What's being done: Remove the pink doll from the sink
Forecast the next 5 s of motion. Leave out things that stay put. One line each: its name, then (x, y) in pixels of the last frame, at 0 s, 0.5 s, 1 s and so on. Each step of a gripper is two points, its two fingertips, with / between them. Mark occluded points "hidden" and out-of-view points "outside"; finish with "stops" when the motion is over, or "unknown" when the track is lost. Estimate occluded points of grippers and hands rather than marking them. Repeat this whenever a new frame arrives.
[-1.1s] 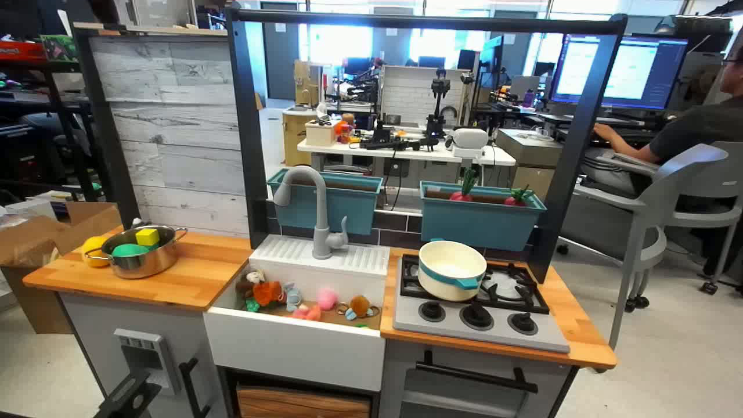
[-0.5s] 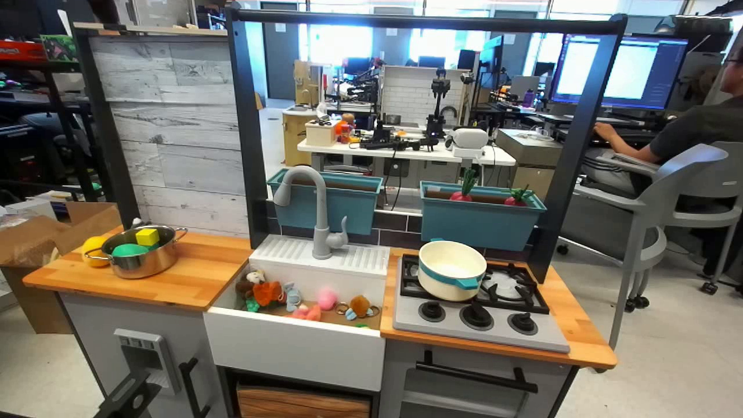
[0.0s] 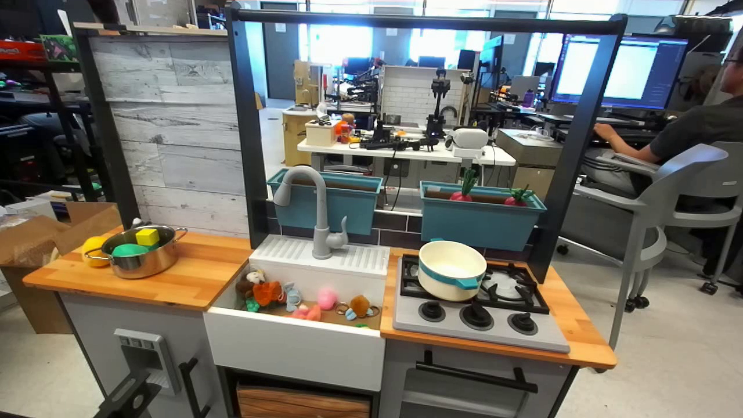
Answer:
gripper: outside outside (235, 114)/(161, 99) (308, 154)/(256, 131) (328, 194)/(286, 170) (309, 238)/(277, 212) (306, 283)/(277, 255) (321, 319)/(294, 291) (323, 332)/(296, 304) (318, 330)/(291, 303) (327, 320)/(301, 296)

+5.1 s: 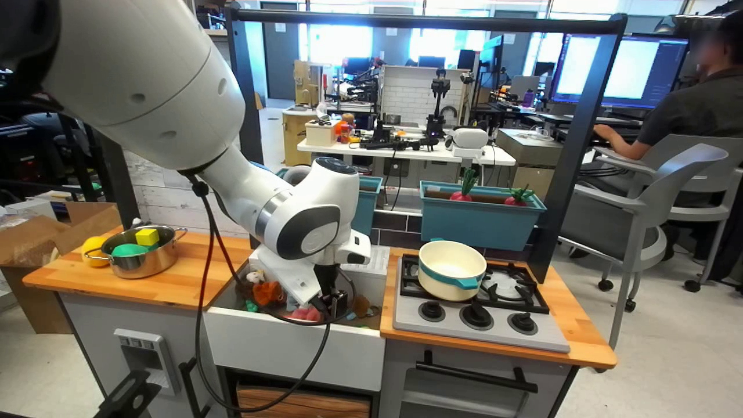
pink plush doll: (306, 313) (306, 313) (306, 313) (308, 309) (318, 304) (313, 287) (282, 266) (225, 261) (172, 260) (182, 260) (192, 259)
gripper: (326, 324)/(301, 299) (324, 332)/(299, 308) (321, 333)/(308, 320) (317, 325)/(313, 321) (329, 312)/(326, 310) (327, 295)/(324, 293) (297, 266)/(292, 264) (244, 261)/(239, 259) (176, 258)/(171, 257) (184, 260)/(179, 258) (214, 260)/(189, 253)

